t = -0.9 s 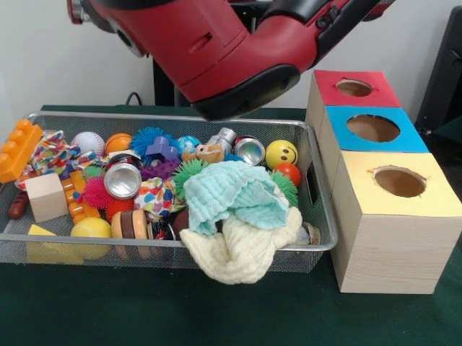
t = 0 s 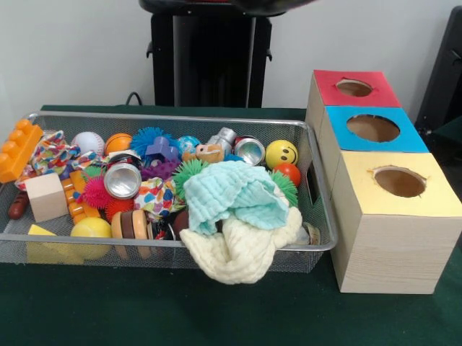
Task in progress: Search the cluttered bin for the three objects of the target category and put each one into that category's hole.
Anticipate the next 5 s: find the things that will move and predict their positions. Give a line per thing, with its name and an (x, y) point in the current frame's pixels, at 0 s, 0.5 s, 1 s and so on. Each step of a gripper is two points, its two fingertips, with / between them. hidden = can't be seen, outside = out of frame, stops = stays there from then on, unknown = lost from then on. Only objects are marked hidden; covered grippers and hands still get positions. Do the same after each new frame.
gripper: outside outside (148, 0)/(115, 1) (150, 10)/(117, 11) (145, 31)/(110, 31) (128, 62)/(89, 57) (124, 76)/(84, 70) (126, 79)/(85, 73) (129, 83)/(89, 77) (138, 88)/(98, 83) (145, 92)/(106, 88)

